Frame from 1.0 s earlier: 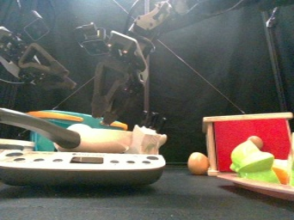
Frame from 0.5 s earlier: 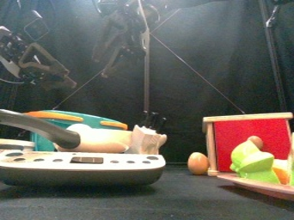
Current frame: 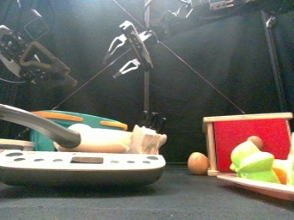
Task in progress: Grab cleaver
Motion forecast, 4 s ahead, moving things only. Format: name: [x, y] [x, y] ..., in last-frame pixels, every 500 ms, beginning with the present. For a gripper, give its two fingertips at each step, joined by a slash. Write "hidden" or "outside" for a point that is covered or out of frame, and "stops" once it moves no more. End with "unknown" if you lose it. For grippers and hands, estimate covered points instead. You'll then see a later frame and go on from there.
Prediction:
right gripper: [105, 63]/[114, 77] [121, 80]/[132, 91] [126, 97]/[138, 104] [131, 104]/[144, 109] [133, 108]/[146, 112] [134, 110]/[147, 113] [135, 113]/[148, 116] [137, 116]/[148, 118] [141, 118]/[145, 119]

